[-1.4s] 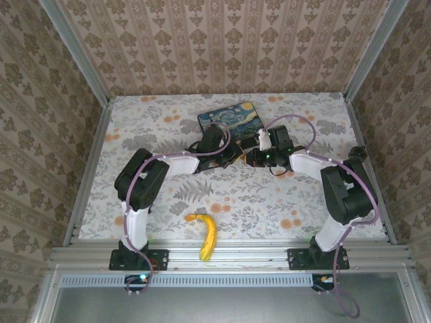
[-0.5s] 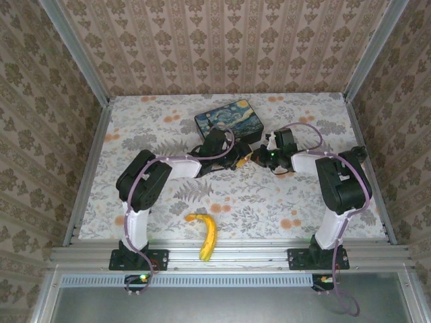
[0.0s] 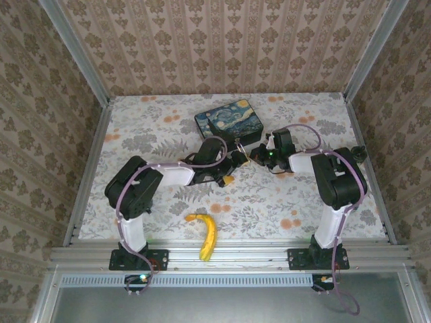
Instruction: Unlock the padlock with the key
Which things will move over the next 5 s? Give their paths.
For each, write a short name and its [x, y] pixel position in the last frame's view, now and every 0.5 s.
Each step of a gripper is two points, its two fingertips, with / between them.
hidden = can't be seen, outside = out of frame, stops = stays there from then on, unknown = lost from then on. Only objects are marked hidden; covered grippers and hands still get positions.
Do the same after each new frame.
Starry Night tin box: [229, 126] [229, 127] [229, 128] [229, 128] [229, 128] [229, 128] [230, 129] [236, 135] [241, 141] stops
brass padlock: [243, 153] [243, 152] [243, 152] [243, 152] [243, 152] [240, 153] [239, 153] [242, 160] [245, 167] stops
small key: [248, 163] [248, 163] [247, 162] [247, 162] [247, 161] [240, 162] [238, 164] [240, 170] [242, 178] stops
robot's left gripper: [234, 177]/[247, 163] [213, 162]/[231, 152] [174, 133]/[198, 131] [183, 130]/[205, 133] [184, 130]/[206, 133] [185, 130]/[207, 133] [186, 133]/[208, 135] [190, 140]/[212, 141] [191, 140]/[214, 141] [193, 143]/[216, 146] [193, 143]/[216, 146]
robot's right gripper: [250, 156]/[250, 156] [253, 150]/[256, 152] [246, 142]/[251, 142] [243, 147]/[248, 147] [241, 148]/[246, 148] [241, 148]/[242, 149] [242, 150]/[243, 150] [245, 154]/[245, 154] [248, 165]/[248, 165] stops

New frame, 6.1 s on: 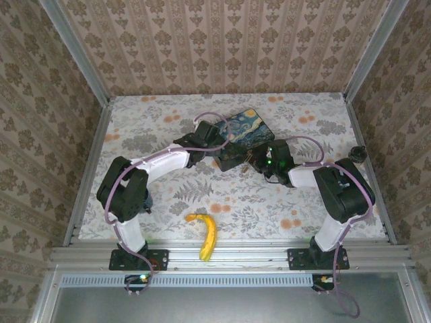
Starry Night tin box: [242, 140] [242, 139] [242, 139] [241, 139] [237, 140] [232, 140] [230, 139] stops
brass padlock: [246, 164] [247, 161] [249, 159] [252, 156] [258, 155] [256, 162] [246, 174] [235, 187] [231, 192] [244, 194] [250, 194]
small key: [243, 172] [242, 169] [242, 167] [246, 164] [252, 163] [252, 170] [243, 184] [234, 198] [230, 204] [244, 204] [250, 204]
robot's left gripper: [192, 143]/[215, 144] [192, 143]/[215, 144] [192, 143]/[215, 144] [193, 143]/[215, 144] [191, 143]/[209, 143] [188, 138]/[202, 138] [182, 138]/[202, 137] [173, 137]/[196, 133] [167, 140]/[190, 135] [168, 141]/[191, 136] [183, 144]/[202, 140]
robot's right gripper: [250, 160]/[251, 160] [252, 159]/[252, 159] [253, 154]/[253, 155] [256, 153]/[256, 153] [261, 149]/[261, 150] [266, 154]/[266, 155] [258, 166]/[259, 166] [237, 182]/[237, 182] [233, 189]/[233, 189] [247, 190]/[248, 190] [253, 187]/[256, 188]

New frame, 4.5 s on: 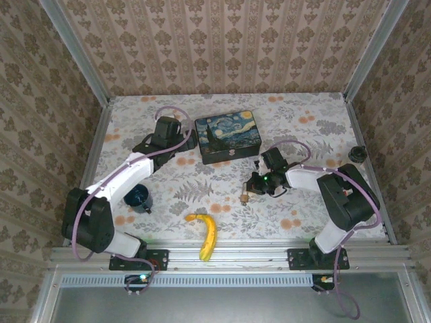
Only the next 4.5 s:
robot's left gripper: [168, 141]/[191, 136] [182, 144]/[202, 140] [196, 135]/[213, 130] [203, 127]/[219, 121] [158, 126]/[178, 120] [129, 151]/[154, 148] [129, 158]/[153, 157] [132, 153]/[155, 154] stops
robot's right gripper: [247, 190]/[248, 190] [253, 187]/[256, 188] [260, 178]/[266, 179] [272, 172]/[283, 175] [284, 158]/[309, 163] [291, 150]/[317, 152] [297, 145]/[322, 148] [295, 146]/[320, 148] [287, 153]/[311, 153] [287, 149]/[309, 148]

